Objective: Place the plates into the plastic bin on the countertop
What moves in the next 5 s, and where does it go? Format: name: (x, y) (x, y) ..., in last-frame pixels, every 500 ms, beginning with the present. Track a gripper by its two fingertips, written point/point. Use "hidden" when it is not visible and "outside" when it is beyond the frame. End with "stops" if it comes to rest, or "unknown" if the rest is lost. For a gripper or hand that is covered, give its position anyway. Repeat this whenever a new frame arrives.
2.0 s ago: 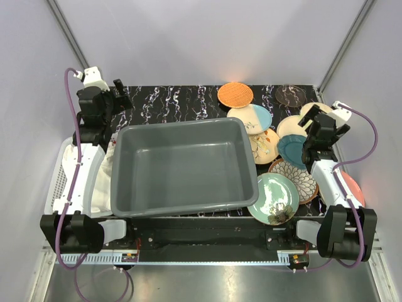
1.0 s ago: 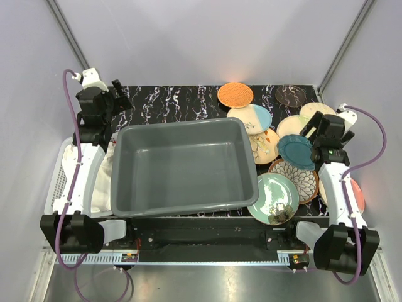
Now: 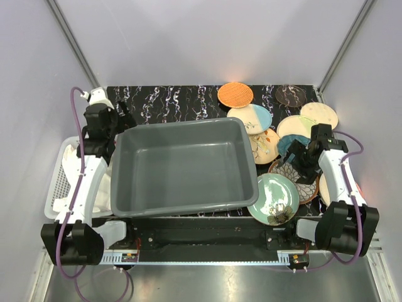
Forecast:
mint green flower plate: (273, 199) (273, 199) (273, 202) (273, 203) (273, 203) (273, 203) (273, 203) (273, 203) (273, 204) (281, 196) (286, 165)
left gripper: (121, 102)/(134, 125) (122, 108)/(136, 130) (119, 108)/(133, 131) (124, 109)/(137, 131) (128, 108)/(139, 131) (139, 111)/(145, 135) (147, 113)/(149, 138) stops
right gripper: (280, 164)/(300, 182) (279, 172)/(300, 187) (272, 173)/(290, 188) (268, 169)/(285, 185) (269, 163)/(285, 179) (269, 169)/(280, 183) (267, 173)/(275, 186) (262, 175)/(268, 186) (265, 178)/(267, 185) (268, 171)/(269, 176) (273, 146)/(275, 151)

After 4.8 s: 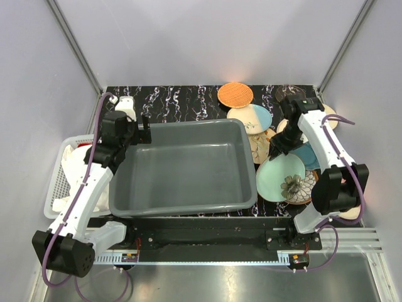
mint green flower plate: (281, 177) (293, 149) (266, 134) (242, 128) (213, 148) (213, 160) (217, 161) (217, 159) (215, 160) stops
left gripper: (144, 116)/(148, 142) (148, 112)/(149, 137) (140, 102)/(145, 127) (132, 97)/(140, 122) (129, 99)/(138, 125) (129, 101)/(138, 128) (129, 102)/(138, 129) (129, 103)/(138, 130) (129, 103)/(138, 130) (128, 103)/(138, 130) (132, 100)/(141, 126)
right gripper: (269, 155)/(271, 160) (279, 135)/(281, 140) (255, 125)/(257, 128) (229, 125)/(232, 128) (203, 146)/(206, 147) (201, 159)/(205, 159) (200, 162)/(205, 161) (194, 166)/(201, 163) (195, 164)/(206, 158) (200, 156)/(216, 148) (220, 128)/(239, 130)

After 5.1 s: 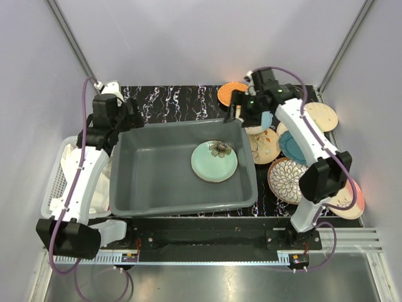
cream and blue plate: (249, 120) (249, 120) (249, 120) (249, 119) (249, 118) (249, 114) (253, 115) (259, 114) (264, 102) (255, 88) (230, 104)
left gripper: (133, 99)/(141, 125) (136, 87)/(144, 114) (138, 76)/(146, 103) (133, 74)/(141, 102) (130, 74)/(139, 101) (127, 74)/(136, 101) (128, 74)/(137, 101) (129, 74)/(138, 101) stops
right gripper: (225, 122)/(244, 126) (240, 123)/(252, 134) (254, 124)/(260, 141) (253, 126)/(259, 142) (252, 120)/(258, 136) (253, 120)/(257, 127) (257, 120)/(260, 126) (263, 119)/(266, 124) (268, 108)/(271, 113) (261, 95)/(265, 100) (241, 107)/(245, 110)

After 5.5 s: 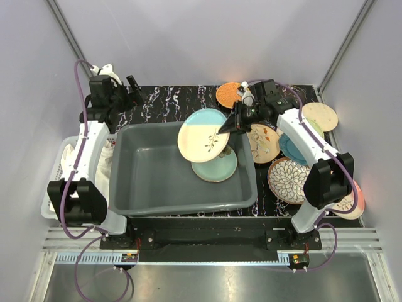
mint green flower plate: (214, 162) (214, 162) (213, 162) (211, 162) stops
cream and blue plate: (203, 135) (215, 151) (216, 157) (213, 158) (209, 160) (210, 162) stops
grey plastic bin: (183, 167) (183, 167) (183, 167) (184, 167) (187, 167) (190, 167) stops
right gripper: (219, 131)/(222, 133) (227, 147)/(231, 147) (227, 152)/(233, 152) (223, 154)/(233, 155) (218, 160)/(233, 159) (220, 167)/(235, 168) (218, 167)/(234, 169) (219, 164)/(237, 165) (220, 152)/(240, 153) (217, 118)/(237, 120) (245, 85)/(263, 93)

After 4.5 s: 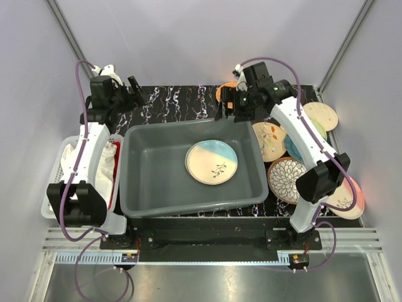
orange woven plate: (234, 95) (234, 95) (234, 95) (234, 95) (233, 95) (231, 93) (234, 87) (233, 66) (207, 112) (208, 149) (212, 161)
left gripper: (131, 77)/(142, 103) (126, 70)/(139, 97) (124, 70)/(137, 97) (125, 71)/(137, 98) (126, 72)/(138, 98) (126, 73)/(138, 99) (124, 77)/(136, 103) (123, 80)/(135, 106) (124, 84)/(137, 110) (133, 88)/(145, 113) (135, 89)/(147, 114)
right gripper: (216, 120)/(236, 121) (245, 85)/(263, 93) (249, 91)/(264, 102) (244, 93)/(257, 104) (241, 96)/(251, 104) (241, 98)/(246, 101) (245, 88)/(248, 92) (245, 68)/(250, 73) (222, 109)/(227, 111) (223, 142)/(228, 142) (225, 152)/(230, 152)

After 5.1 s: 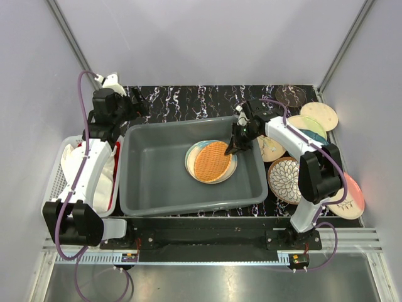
right gripper: (225, 154)/(231, 153) (223, 154)/(234, 154) (224, 154)/(241, 154) (253, 143)/(269, 151) (283, 132)/(297, 148) (295, 145)/(301, 166) (296, 149)/(300, 169) (299, 152)/(302, 167) (304, 152)/(309, 164) (323, 152)/(323, 170) (317, 150)/(319, 170)

